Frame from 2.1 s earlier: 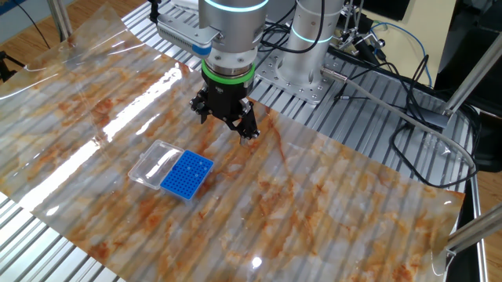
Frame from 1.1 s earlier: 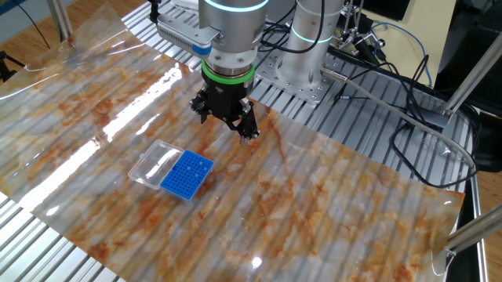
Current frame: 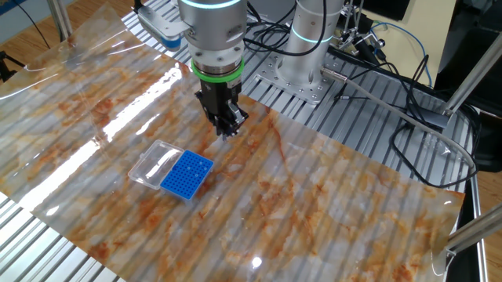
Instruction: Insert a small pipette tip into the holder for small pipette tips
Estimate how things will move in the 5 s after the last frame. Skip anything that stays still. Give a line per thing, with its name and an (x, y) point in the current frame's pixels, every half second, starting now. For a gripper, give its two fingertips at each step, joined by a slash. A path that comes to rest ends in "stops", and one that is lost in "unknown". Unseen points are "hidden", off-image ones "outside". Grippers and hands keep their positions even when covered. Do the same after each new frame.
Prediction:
gripper: (227, 139)/(222, 134) (225, 139)/(225, 139) (225, 141)/(225, 141) (226, 149)/(226, 149) (226, 160)/(226, 160) (225, 169)/(225, 169) (223, 175)/(223, 175) (221, 180)/(221, 180) (220, 183)/(220, 183) (219, 187)/(219, 187) (219, 188)/(219, 188)

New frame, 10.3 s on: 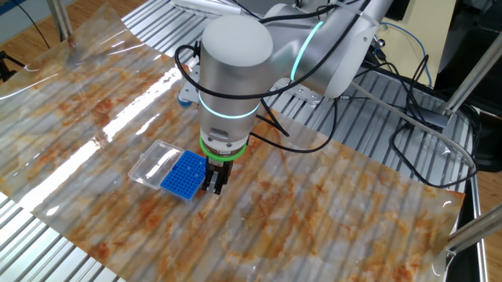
gripper: (216, 189)/(216, 189) (216, 189)/(216, 189) (216, 190)/(216, 189) (214, 194)/(217, 187) (214, 194)/(217, 187) (213, 195)/(217, 189) (214, 197)/(217, 190) (214, 200)/(217, 193) stops

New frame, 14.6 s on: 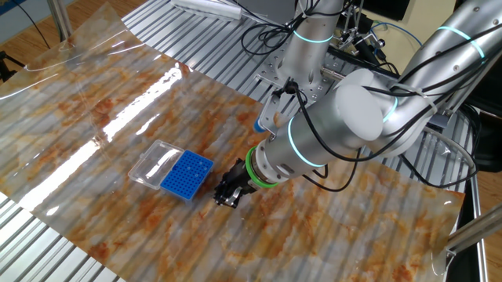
gripper: (213, 199)/(216, 192) (214, 198)/(217, 192) (215, 196)/(215, 195) (215, 195)/(216, 194) (215, 191)/(216, 190) (217, 188)/(217, 187) (220, 184)/(220, 183) (225, 179)/(225, 178) (225, 176)/(225, 175) (224, 172)/(224, 171) (226, 171)/(226, 170)

